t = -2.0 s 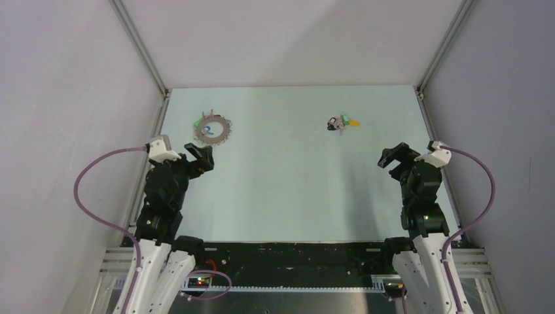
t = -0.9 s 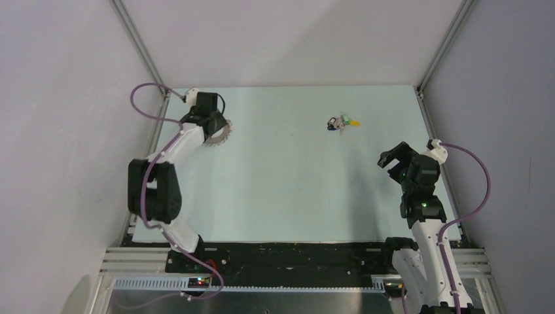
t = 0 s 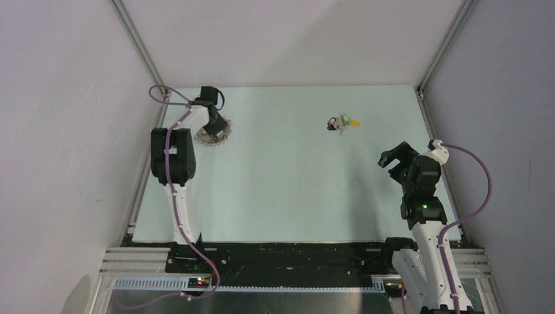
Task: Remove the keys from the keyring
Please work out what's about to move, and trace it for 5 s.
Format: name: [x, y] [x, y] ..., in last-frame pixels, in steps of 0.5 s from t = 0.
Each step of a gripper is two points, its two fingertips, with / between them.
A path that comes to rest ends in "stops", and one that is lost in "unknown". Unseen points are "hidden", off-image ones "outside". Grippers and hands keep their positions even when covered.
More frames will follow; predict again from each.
large metal keyring with tagged keys: [212, 129] [214, 131] [233, 139] [261, 144] [259, 146] [265, 154] [260, 141] [273, 132] [291, 122] [290, 128] [291, 130]
robot's left gripper: [218, 136]/[223, 132] [228, 135]/[228, 135] [244, 143]/[244, 143] [259, 133]/[259, 133] [259, 129]/[259, 129] [261, 129]/[261, 129] [255, 123]/[255, 123] [221, 129]/[244, 137] [241, 139]/[261, 146] [259, 124]/[274, 137] [265, 126]/[273, 134]
robot's right gripper: [384, 153]/[403, 167] [385, 153]/[404, 167] [377, 154]/[396, 166] [328, 166]/[346, 161] [295, 172]/[306, 149] [272, 158]/[281, 134] [266, 145]/[267, 145] [286, 140]/[286, 139] [305, 130]/[305, 130] [304, 136]/[305, 135] [304, 138]/[304, 137]

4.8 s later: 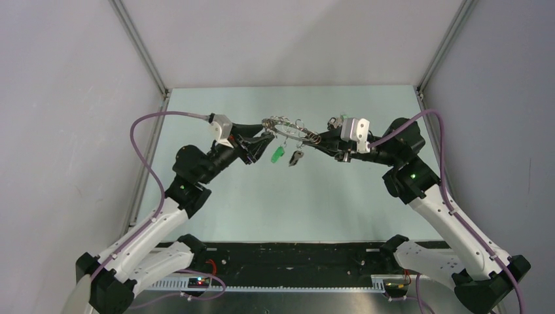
large metal keyring with tagged keys: [290, 130] [292, 128] [290, 136] [269, 143] [278, 154] [265, 162] [268, 167] [273, 171] [279, 182] [265, 190] [267, 189]
robot's left gripper: [265, 126]/[274, 135] [269, 131]/[269, 131] [258, 132]/[258, 132] [251, 129]/[251, 129] [258, 139]/[258, 139] [265, 151]/[265, 151] [270, 156]/[270, 156] [272, 163]/[272, 163] [272, 167]/[272, 167] stops
robot's right gripper: [304, 138]/[304, 137] [305, 136]/[305, 136] [305, 145]/[305, 144] [301, 160]/[305, 146] [295, 161]/[297, 147] [278, 166]/[279, 155] [274, 162]/[275, 152] [275, 159]/[276, 148] [275, 167]/[275, 157] [271, 176]/[271, 169] [271, 172]/[271, 172]

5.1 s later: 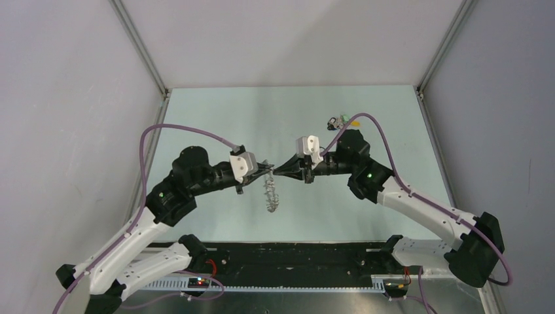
large metal keyring with tagged keys: [271, 188] [285, 177] [269, 184] [275, 182] [271, 181] [277, 185] [279, 179] [277, 179] [275, 180] [272, 181] [266, 180]
robot's right gripper: [273, 172]/[273, 172] [280, 164]/[280, 164] [280, 168]/[282, 159] [277, 171]/[277, 164] [274, 176]/[276, 164] [271, 166]/[271, 166] [279, 160]/[279, 160] [279, 160]/[279, 160] [278, 158]/[278, 158] [280, 168]/[282, 160] [271, 171]/[272, 164]

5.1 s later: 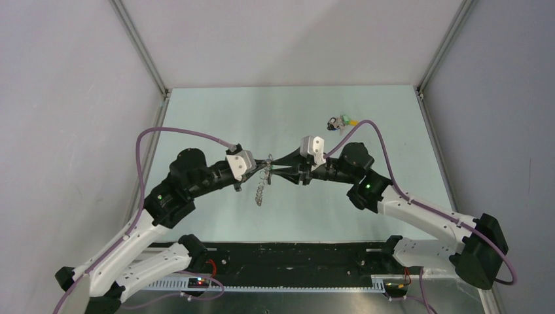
large metal keyring with tagged keys: [264, 180] [266, 179] [274, 184] [270, 175] [274, 171] [282, 173] [279, 172] [274, 171] [273, 169] [276, 169] [278, 172]
robot's right gripper: [269, 169]/[270, 162] [268, 167]/[269, 158] [268, 163]/[268, 163] [275, 157]/[275, 157] [275, 152]/[275, 152] [277, 150]/[277, 150] [280, 151]/[280, 151] [276, 148]/[276, 148] [271, 147]/[271, 147] [276, 143]/[276, 143] [278, 150]/[278, 150]

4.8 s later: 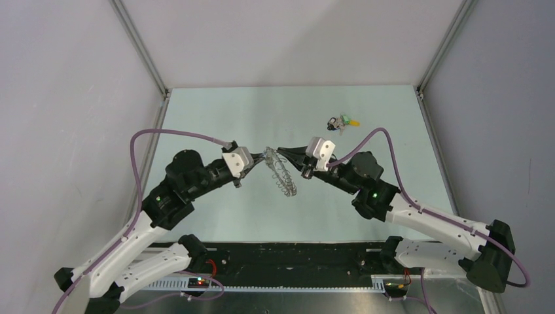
large metal keyring with tagged keys: [280, 172] [272, 173] [274, 178] [265, 179] [273, 175] [265, 178] [268, 181] [275, 179] [269, 182] [278, 181] [277, 179]
robot's right gripper: [278, 147]/[278, 147] [275, 164]/[278, 156] [275, 166]/[277, 158] [266, 163]/[268, 152] [268, 163]/[269, 152] [266, 169]/[266, 160] [266, 165]/[266, 165] [264, 171]/[264, 162] [265, 167]/[265, 167] [273, 165]/[273, 165] [271, 156]/[271, 156]

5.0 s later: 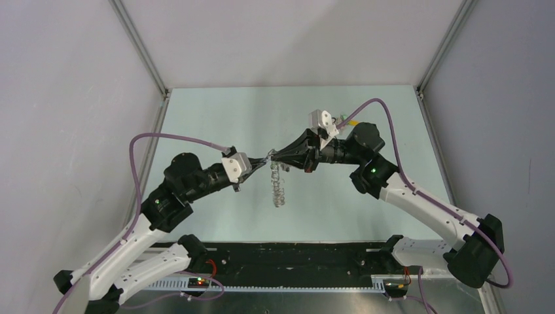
large metal keyring with tagged keys: [277, 179] [272, 177] [263, 176] [261, 180] [258, 179] [266, 174] [263, 163] [261, 166] [258, 174] [254, 176] [251, 176]
robot's left gripper: [265, 161]/[265, 161] [264, 158]/[264, 158] [261, 156]/[261, 156] [258, 158]/[258, 158] [254, 158]/[254, 158] [254, 155]/[254, 155] [254, 151]/[254, 151] [254, 155]/[254, 155] [255, 160]/[255, 160] [255, 161]/[255, 161] [260, 161]/[260, 161]
robot's right gripper: [271, 156]/[271, 156] [268, 157]/[268, 157] [268, 162]/[268, 162] [265, 166]/[265, 166] [258, 163]/[258, 163] [269, 165]/[272, 154] [276, 179]/[279, 164] [262, 174]/[264, 164] [255, 168]/[257, 158] stops

